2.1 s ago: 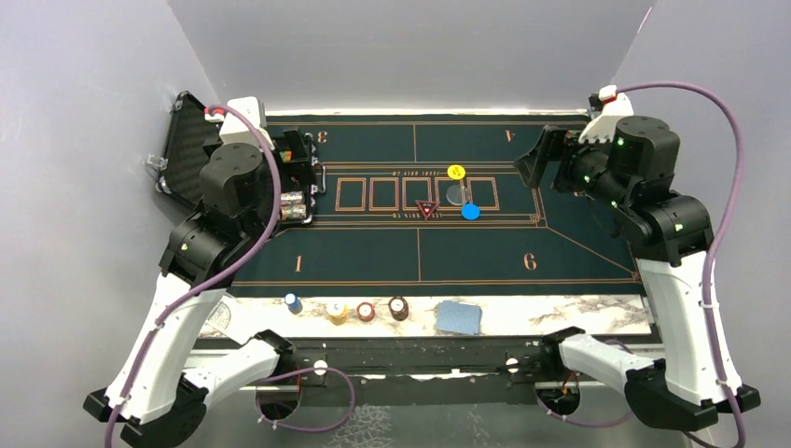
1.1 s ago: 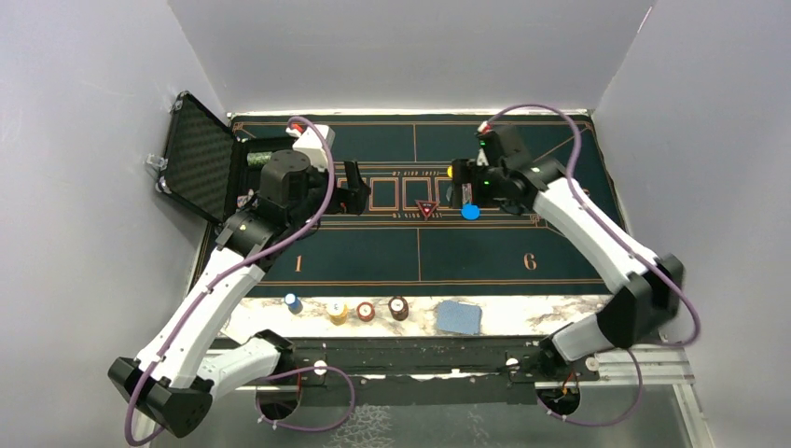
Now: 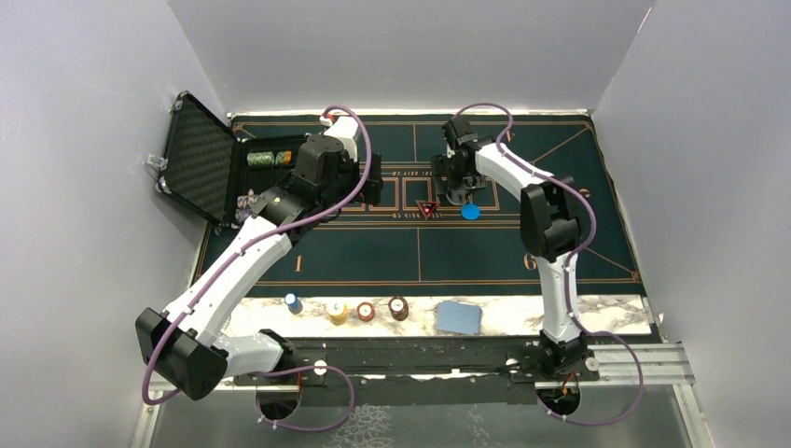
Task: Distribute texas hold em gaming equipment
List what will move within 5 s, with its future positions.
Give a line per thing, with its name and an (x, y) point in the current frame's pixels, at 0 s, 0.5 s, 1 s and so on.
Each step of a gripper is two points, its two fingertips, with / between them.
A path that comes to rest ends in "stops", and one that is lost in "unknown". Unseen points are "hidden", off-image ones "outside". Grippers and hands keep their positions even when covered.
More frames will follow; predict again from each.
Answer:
clear round dealer button: (459, 194) (456, 194) (457, 194) (474, 202) (511, 235) (515, 240) (515, 240) hidden hidden hidden (515, 240)
red and black triangular marker: (426, 209) (426, 209) (426, 209) (426, 209) (426, 209) (426, 209) (426, 209) (421, 198) (412, 180) (406, 165) (405, 162)
right gripper: (440, 200)/(468, 196) (442, 200)/(467, 194) (446, 199)/(468, 193) (464, 204)/(485, 202) (499, 230)/(522, 231) (497, 229)/(523, 231) (451, 211)/(472, 211) (415, 204)/(431, 202) (407, 185)/(421, 183) (404, 169)/(421, 169) (445, 178)/(467, 177)

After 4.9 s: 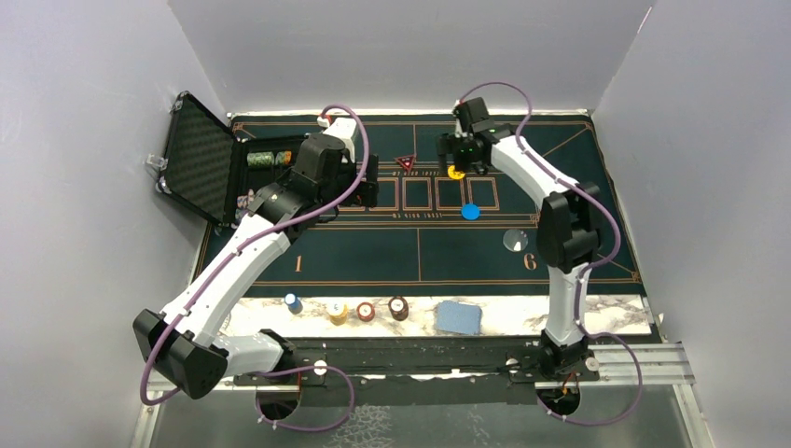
blue round button: (470, 212) (470, 212) (470, 212) (470, 212) (470, 212) (470, 212) (443, 218) (388, 233) (372, 236) stops
left gripper: (373, 156)/(346, 155) (373, 156)/(346, 155) (374, 156)/(347, 155) (379, 158)/(352, 156) (384, 156)/(357, 153) (383, 155)/(356, 152) (374, 151)/(347, 150) (355, 146)/(327, 147) (352, 145)/(324, 146) (360, 145)/(332, 146) (369, 146)/(342, 146)
right gripper: (442, 171)/(465, 171) (454, 209)/(477, 205) (457, 210)/(479, 207) (460, 212)/(480, 207) (461, 212)/(480, 207) (461, 212)/(480, 207) (434, 219)/(453, 213) (379, 234)/(397, 227) (358, 243)/(383, 231) (419, 191)/(441, 189) (446, 170)/(467, 169)

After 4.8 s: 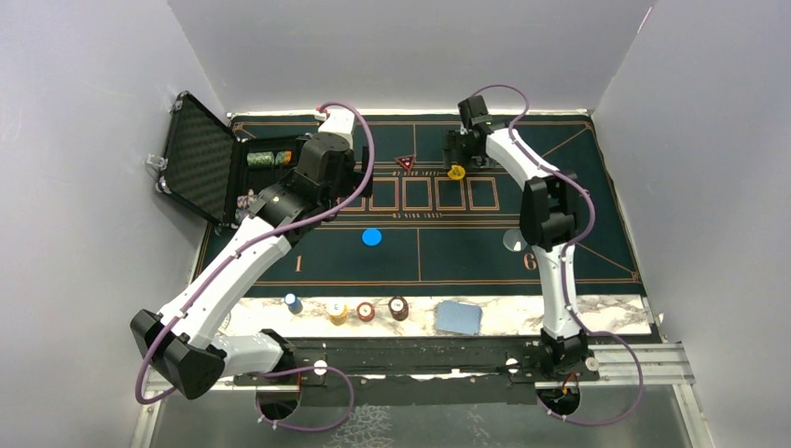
yellow round button: (456, 172) (456, 172) (454, 170) (461, 170) (462, 170) (462, 170) (466, 171) (506, 183) (553, 195) (546, 190) (546, 189)
right gripper: (447, 168)/(468, 167) (445, 172)/(466, 171) (445, 171)/(462, 168) (523, 180)/(540, 186) (461, 156)/(485, 157) (453, 163)/(476, 164) (455, 169)/(475, 169) (496, 179)/(514, 181) (545, 187)/(564, 196) (538, 177)/(560, 185) (477, 219)/(501, 220)

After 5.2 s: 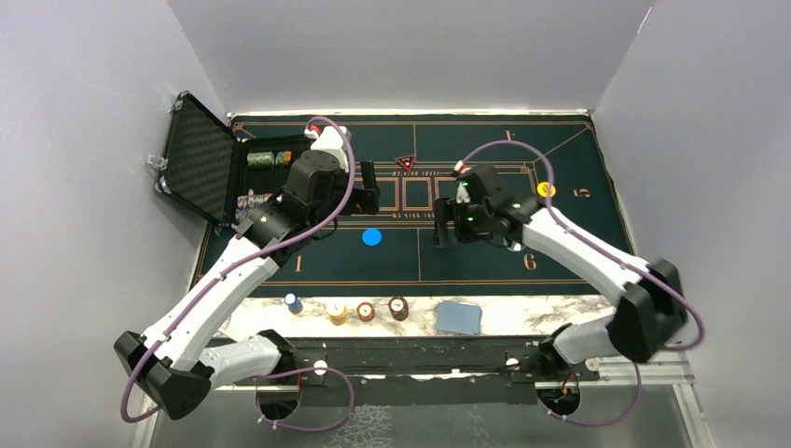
small stack of brown poker chips: (398, 306) (398, 306) (398, 306) (398, 306) (398, 306) (398, 306) (397, 301) (423, 274) (463, 248) (477, 248) (484, 248)
left gripper: (367, 162)/(340, 165) (358, 170)/(331, 175) (351, 162)/(324, 168) (337, 160)/(310, 168) (337, 160)/(310, 167) (337, 160)/(310, 167) (337, 160)/(310, 167) (342, 159)/(314, 165) (347, 157)/(318, 161) (345, 154)/(317, 159) (342, 152)/(314, 157)
right gripper: (441, 245)/(466, 243) (448, 266)/(474, 259) (412, 296)/(435, 282) (392, 322)/(414, 305) (387, 317)/(409, 303) (390, 313)/(407, 301) (391, 308)/(406, 297) (417, 279)/(433, 272) (455, 251)/(471, 246) (469, 249)/(485, 245) (469, 252)/(494, 247)

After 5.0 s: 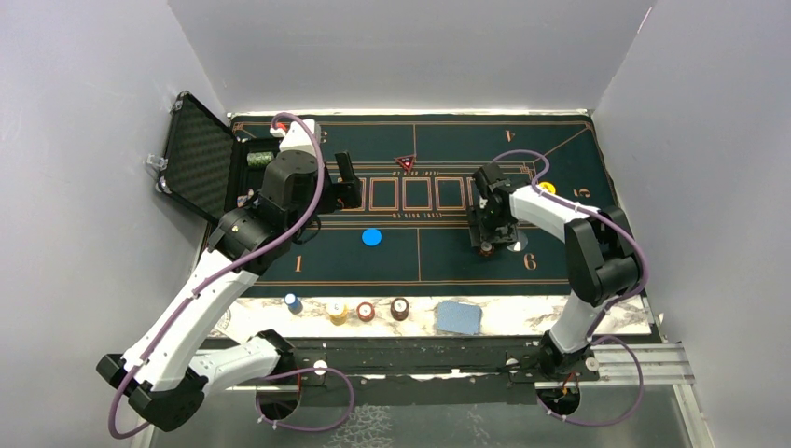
small stack of brown poker chips: (399, 307) (399, 307) (399, 307) (399, 307) (399, 307) (398, 304) (394, 288) (390, 256) (389, 251) hidden hidden
right gripper: (473, 249)/(498, 245) (401, 298)/(423, 283) (391, 323)/(412, 306) (391, 318)/(409, 304) (391, 315)/(408, 303) (389, 313)/(406, 301) (387, 295)/(403, 284) (383, 263)/(399, 252) (374, 254)/(396, 241) (379, 280)/(402, 265) (394, 329)/(414, 311)

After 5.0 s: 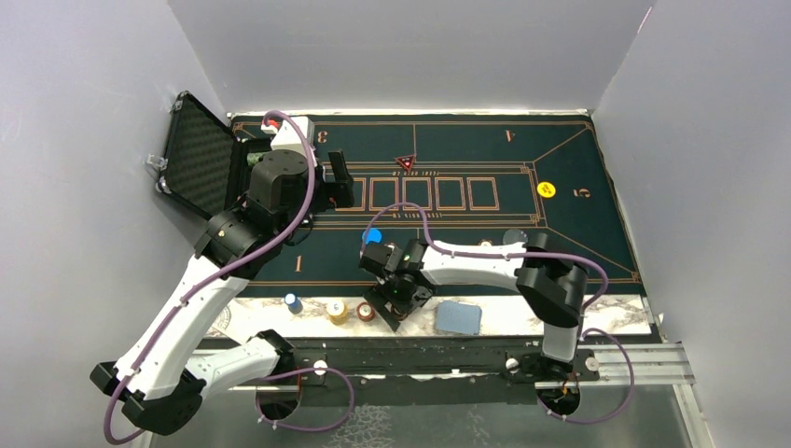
small stack of brown poker chips: (399, 309) (399, 309) (400, 309) (401, 308) (412, 285) (474, 220) (542, 205) (568, 199) hidden hidden hidden
left gripper: (335, 152)/(307, 157) (335, 152)/(307, 157) (335, 152)/(307, 157) (336, 152)/(307, 157) (340, 152)/(312, 157) (350, 153)/(321, 156) (367, 156)/(340, 155) (377, 159)/(349, 155) (379, 169)/(353, 165) (381, 184)/(356, 181) (394, 228)/(373, 220)
right gripper: (394, 329)/(414, 312) (389, 322)/(410, 306) (392, 319)/(410, 306) (394, 316)/(410, 304) (406, 293)/(421, 284) (466, 225)/(483, 221) (534, 202)/(551, 206) (559, 192)/(580, 200) (528, 191)/(552, 197) (479, 192)/(504, 191) (462, 222)/(492, 218)

